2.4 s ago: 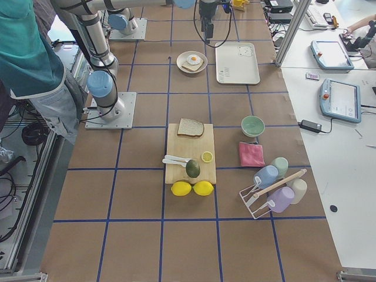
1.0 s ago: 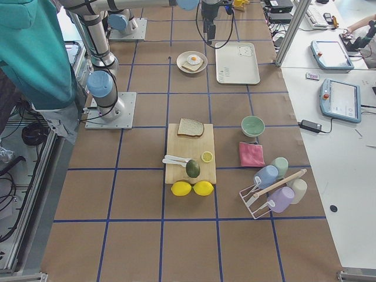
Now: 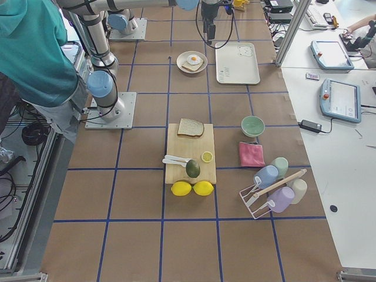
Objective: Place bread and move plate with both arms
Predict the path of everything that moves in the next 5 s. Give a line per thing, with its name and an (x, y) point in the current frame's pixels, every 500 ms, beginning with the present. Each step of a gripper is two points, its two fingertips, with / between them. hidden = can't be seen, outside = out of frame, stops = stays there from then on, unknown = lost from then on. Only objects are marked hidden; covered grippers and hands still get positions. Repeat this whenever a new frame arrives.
plain bread slice: (190, 128) (190, 128) (190, 128) (190, 128) (190, 128) (190, 128) (191, 128) (191, 128) (193, 125) (198, 119) (200, 98)
robot's right gripper: (206, 33)/(209, 45) (204, 38)/(208, 49) (198, 73)/(200, 83) (187, 104)/(186, 113) (185, 112)/(183, 121) (185, 115)/(184, 123) (185, 118)/(184, 124) (185, 120)/(184, 124) (185, 121)/(185, 121) (190, 113)/(189, 114) (198, 87)/(198, 87)

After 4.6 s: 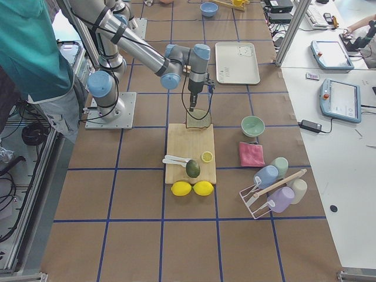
plain bread slice: (199, 119) (200, 95) (202, 70) (199, 61) stops
robot's left gripper: outside outside outside outside outside outside outside outside (197, 7)/(199, 14) (189, 32)/(192, 40) (183, 44)/(187, 51)
robot's right gripper: (191, 111)/(191, 111) (198, 83)/(198, 83) (196, 60)/(196, 61) (191, 52)/(191, 53) (190, 52)/(190, 53) (193, 49)/(191, 51) (198, 41)/(195, 49) (205, 40)/(206, 50) (208, 31)/(213, 42) (205, 37)/(210, 48) (203, 38)/(209, 49)

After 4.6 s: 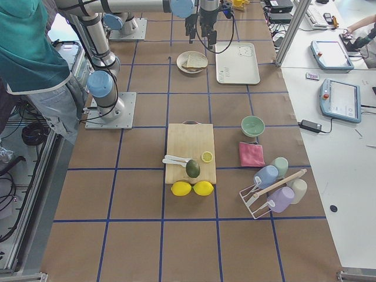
plain bread slice: (197, 61) (197, 61) (197, 61) (199, 60) (203, 59) (207, 58) (215, 55) (225, 56) (234, 58) (240, 58) (240, 58)
round cream plate: (192, 62) (192, 62) (192, 62) (195, 61) (198, 59) (202, 57) (210, 55) (220, 56) (230, 57) (236, 58) (236, 58)
bread slice with fried egg: (192, 63) (192, 63) (192, 63) (195, 63) (198, 61) (203, 60) (210, 57) (220, 58) (230, 59) (236, 60) (236, 60)
robot's left gripper: (187, 35)/(191, 42) (183, 45)/(186, 52) (184, 49)/(187, 54) (186, 52)/(186, 52) (188, 49)/(189, 49) (196, 45)/(197, 45) (205, 43)/(205, 43) (221, 46)/(221, 46) (227, 48)/(227, 49) (226, 48)/(227, 49) (222, 37)/(227, 41)

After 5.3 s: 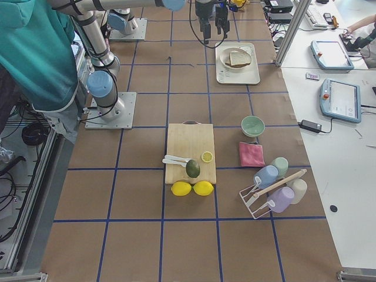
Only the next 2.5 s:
robot's left gripper: (214, 30)/(220, 34) (193, 20)/(198, 26) (184, 2)/(185, 9) outside stops

